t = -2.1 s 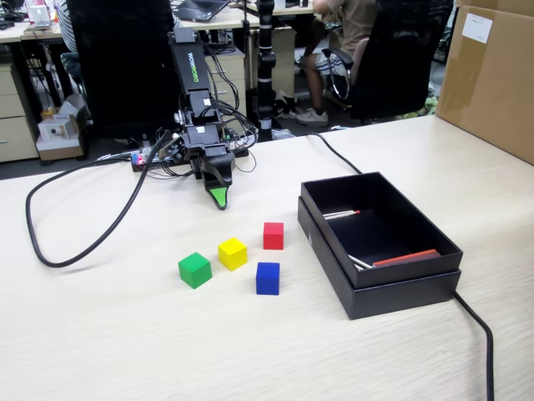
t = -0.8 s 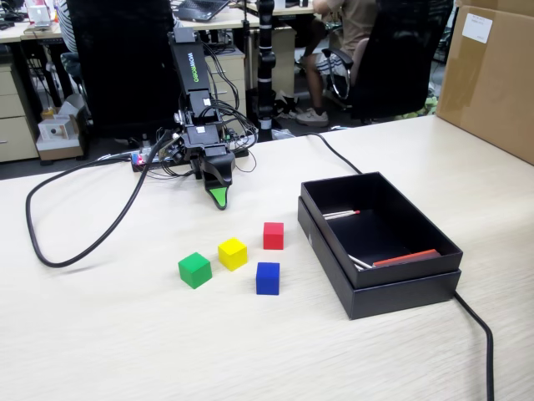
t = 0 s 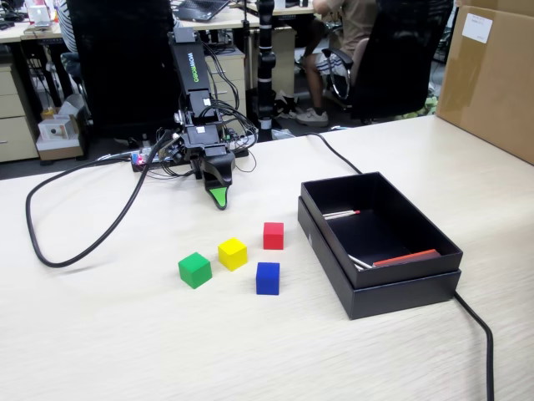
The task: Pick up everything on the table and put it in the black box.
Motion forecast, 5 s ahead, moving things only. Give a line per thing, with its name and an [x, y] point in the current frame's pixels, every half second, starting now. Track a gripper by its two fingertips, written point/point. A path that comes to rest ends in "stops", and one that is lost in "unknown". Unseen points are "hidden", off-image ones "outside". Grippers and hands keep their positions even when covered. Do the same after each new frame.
gripper: [223, 209]/[229, 185] [223, 209]/[229, 185] [223, 209]/[229, 185] [223, 209]/[229, 185] [223, 209]/[229, 185] [223, 209]/[229, 185] [223, 209]/[229, 185] [223, 209]/[229, 185] [222, 208]/[228, 185] [206, 208]/[209, 206] [187, 242]/[184, 258]

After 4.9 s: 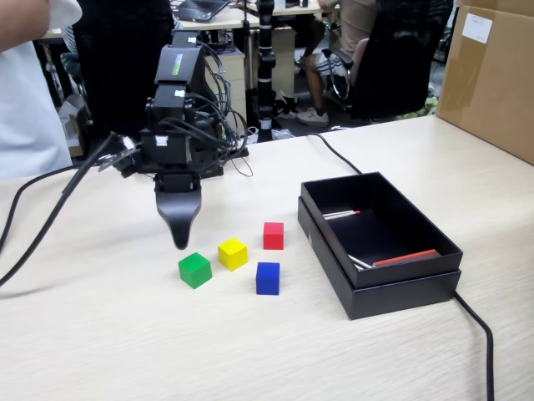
green cube: [195, 270] [197, 269] [261, 212] [345, 230] [365, 235] [366, 236] [366, 236] [366, 236] [366, 236] [369, 237] [372, 238]
yellow cube: [233, 254] [233, 254] [233, 254] [233, 254] [233, 254] [233, 254] [233, 254] [232, 224] [336, 200] [337, 209] [339, 217]
gripper: [184, 234]/[181, 248] [195, 266]/[194, 287] [251, 216]/[263, 225] [331, 223]/[352, 232] [303, 183]/[329, 187] [233, 208]/[246, 222] [227, 250]/[234, 276] [229, 224]/[235, 238] [331, 201]/[344, 210] [307, 210]/[318, 221] [283, 219]/[293, 233]

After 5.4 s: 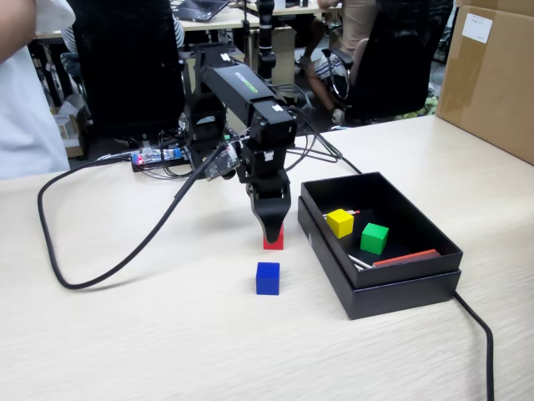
red cube: [274, 236] [272, 231] [336, 174] [337, 202] [338, 230] [339, 241] stops
blue cube: [268, 278] [268, 278] [268, 278] [268, 278] [268, 278] [268, 278] [268, 264] [306, 231] [356, 203] [362, 222] [364, 230]
gripper: [264, 226]/[272, 242] [267, 231]/[272, 246] [330, 175]/[343, 186] [306, 184]/[319, 195] [282, 193]/[294, 203] [267, 236]/[273, 253] [263, 258]/[266, 278] [299, 231]/[308, 245] [343, 192]/[360, 196] [320, 155]/[343, 144] [258, 150]/[271, 137]

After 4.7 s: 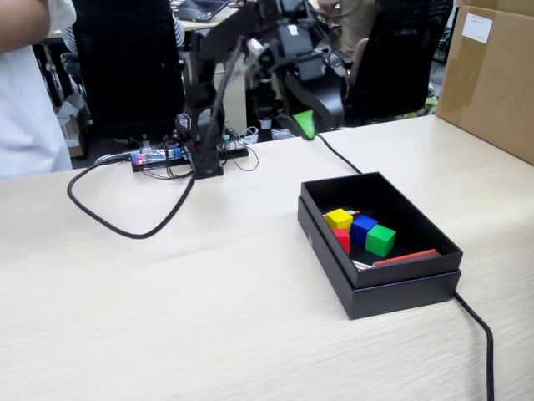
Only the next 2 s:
gripper: [310, 140]/[336, 124] [224, 157]/[228, 146] [215, 195]/[217, 184] [219, 207]/[223, 188] [219, 210]/[224, 185]

